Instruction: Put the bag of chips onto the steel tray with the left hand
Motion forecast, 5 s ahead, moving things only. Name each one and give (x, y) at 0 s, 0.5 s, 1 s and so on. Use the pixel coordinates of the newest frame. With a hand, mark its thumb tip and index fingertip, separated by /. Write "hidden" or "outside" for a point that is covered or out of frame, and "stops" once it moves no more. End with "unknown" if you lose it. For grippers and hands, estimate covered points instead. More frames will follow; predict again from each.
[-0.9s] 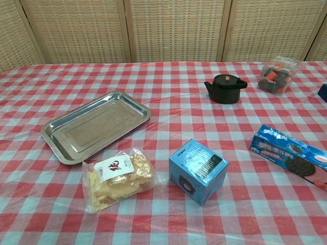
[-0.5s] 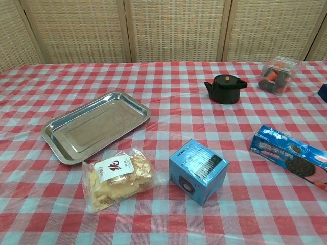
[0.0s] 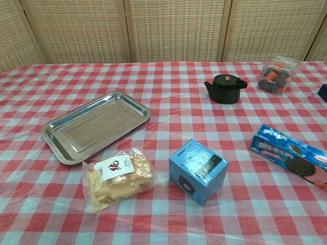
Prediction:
clear bag of chips: (120, 180) (120, 180) (120, 180) (120, 180) (120, 180) (123, 182) (123, 175) (94, 116) (76, 98) (82, 118) (82, 118)
silver and black robot hand: outside outside (6, 163)/(58, 109) (38, 176)/(96, 123) (65, 187)/(124, 138) (86, 195)/(139, 154) (96, 188)/(140, 155) (71, 127)/(106, 96) (54, 109)/(84, 80) (57, 108)/(87, 62) (34, 105)/(61, 51)

